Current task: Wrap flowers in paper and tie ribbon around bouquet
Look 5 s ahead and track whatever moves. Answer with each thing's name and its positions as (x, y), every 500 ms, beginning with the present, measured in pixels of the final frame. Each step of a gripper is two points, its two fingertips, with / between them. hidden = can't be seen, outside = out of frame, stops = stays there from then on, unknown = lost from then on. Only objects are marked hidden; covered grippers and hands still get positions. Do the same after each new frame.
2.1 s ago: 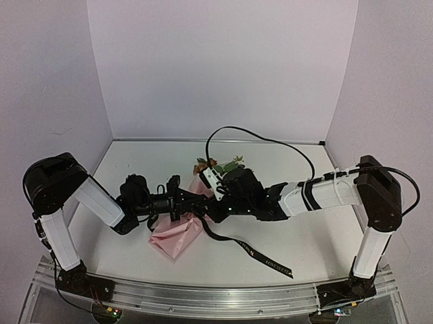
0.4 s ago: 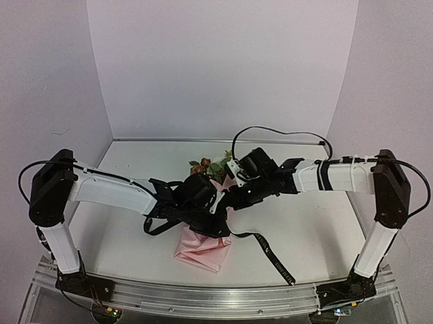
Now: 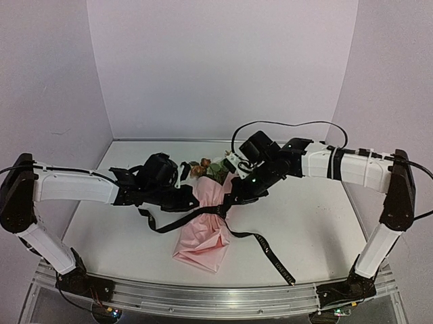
flower bouquet in pink paper: (208, 215) (218, 215) (222, 216) (220, 216) (220, 216) (219, 215) (216, 214) (211, 214) (220, 214) (232, 216) (232, 216)
black ribbon with gold lettering: (221, 224) (227, 223) (229, 222) (227, 222) (227, 222) (225, 221) (222, 220) (220, 220) (229, 220) (238, 222) (234, 226)
left gripper: (200, 202)/(198, 205) (201, 225)/(199, 229) (208, 217)/(206, 221) (219, 202)/(212, 215) (218, 197)/(216, 201) (217, 190)/(215, 193) (217, 186)/(215, 188) (219, 184)/(217, 187) (225, 185)/(223, 188) (228, 192)/(226, 195) (222, 200)/(221, 202)
right gripper: (225, 200)/(227, 204) (221, 193)/(223, 196) (213, 196)/(216, 199) (211, 196)/(214, 198) (208, 191)/(210, 194) (226, 207)/(229, 211) (233, 217)/(236, 223) (228, 219)/(232, 225) (249, 217)/(251, 221) (263, 214)/(266, 219) (248, 218)/(252, 224)

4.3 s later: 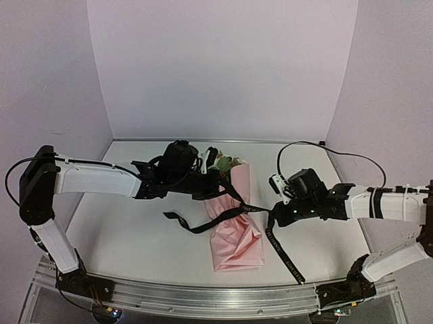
flower bouquet in pink paper: (232, 216) (232, 216) (232, 216) (231, 217) (231, 217) (223, 217) stops
black ribbon with gold lettering: (239, 220) (236, 224) (232, 228) (229, 232) (229, 232) (223, 232) (222, 232) (222, 231) (222, 230) (224, 230) (225, 232)
left gripper: (231, 189)/(229, 192) (225, 196)/(223, 199) (219, 203)/(218, 206) (215, 211)/(214, 214) (213, 217)/(212, 220) (215, 207)/(213, 210) (214, 203)/(212, 206) (214, 201)/(212, 203) (213, 204)/(211, 207) (209, 212)/(207, 215) (205, 215)/(203, 217)
right gripper: (270, 213)/(272, 217) (255, 216)/(258, 222) (240, 219)/(245, 227) (227, 222)/(233, 232) (242, 208)/(244, 212) (240, 205)/(242, 207) (229, 213)/(232, 217) (220, 220)/(222, 224) (223, 212)/(226, 216) (220, 208)/(223, 212) (215, 212)/(218, 217)

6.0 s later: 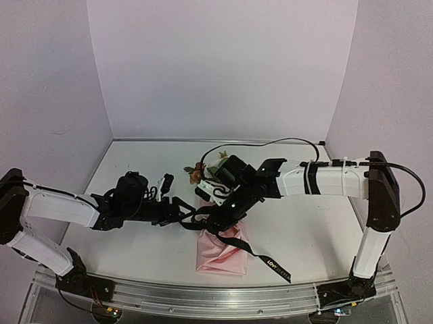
black ribbon with gold lettering: (226, 235) (226, 234) (225, 234) (225, 234) (226, 233) (226, 233) (226, 233) (227, 231) (226, 230) (224, 229) (220, 227)
left gripper: (196, 211)/(195, 213) (198, 211)/(196, 214) (200, 212)/(198, 215) (197, 215)/(195, 218) (196, 218)/(194, 221) (196, 220)/(194, 223) (196, 222)/(194, 225) (197, 229)/(195, 232) (196, 234)/(194, 237) (196, 229)/(194, 232) (195, 211)/(193, 213)
right gripper: (207, 225)/(212, 231) (209, 223)/(213, 228) (211, 220)/(215, 226) (212, 217)/(216, 221) (219, 211)/(223, 214) (224, 209)/(228, 213) (225, 211)/(229, 214) (235, 204)/(237, 208) (234, 202)/(237, 206) (234, 206)/(237, 210) (233, 221)/(237, 225)

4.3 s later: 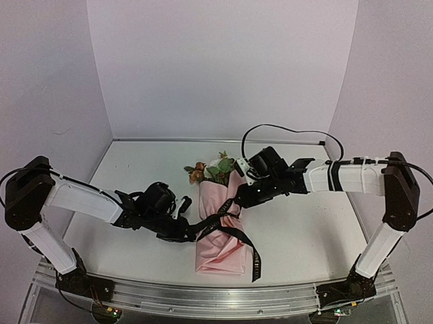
black ribbon with gold lettering: (226, 229) (222, 228) (219, 226) (218, 226) (218, 225) (219, 223) (218, 222) (217, 221) (212, 217) stops
left gripper: (196, 236)/(194, 240) (195, 218)/(193, 221) (200, 198)/(198, 201) (217, 183)/(215, 186) (226, 192)/(224, 195) (235, 203)/(231, 209) (235, 206)/(231, 211) (235, 207)/(231, 211) (230, 199)/(228, 202) (229, 200)/(227, 203) (231, 196)/(229, 198)
right gripper: (234, 200)/(237, 205) (233, 215)/(237, 219) (234, 228)/(238, 232) (236, 232)/(240, 235) (238, 229)/(241, 233) (243, 228)/(247, 231) (242, 223)/(246, 226) (241, 218)/(244, 221) (228, 209)/(230, 213) stops

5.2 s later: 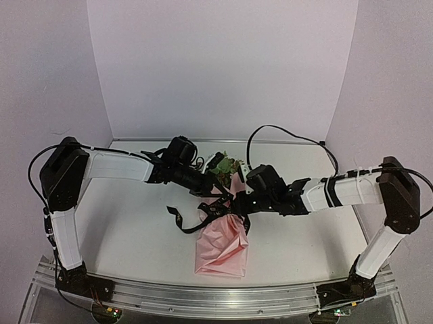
right gripper: (226, 207)/(228, 211) (231, 213)/(234, 218) (233, 215)/(237, 222) (232, 214)/(236, 222) (230, 214)/(235, 221) (229, 214)/(233, 220) (228, 214)/(232, 219) (230, 214)/(234, 219) (225, 208)/(228, 214) (220, 202)/(224, 209) (220, 197)/(225, 205)

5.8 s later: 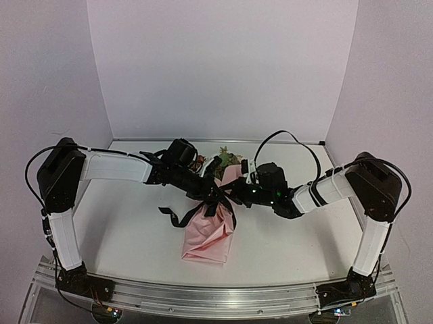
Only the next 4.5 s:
left gripper: (225, 196)/(223, 199) (225, 193)/(222, 197) (219, 187)/(217, 191) (210, 178)/(207, 182) (208, 181)/(205, 184) (210, 188)/(206, 191) (213, 189)/(208, 195) (216, 191)/(210, 199) (218, 195)/(212, 204) (220, 206)/(214, 212)
right gripper: (220, 188)/(226, 198) (220, 190)/(224, 197) (219, 191)/(222, 196) (219, 191)/(220, 195) (219, 191)/(220, 194) (218, 191)/(220, 195) (217, 192)/(219, 196) (216, 192)/(217, 198) stops

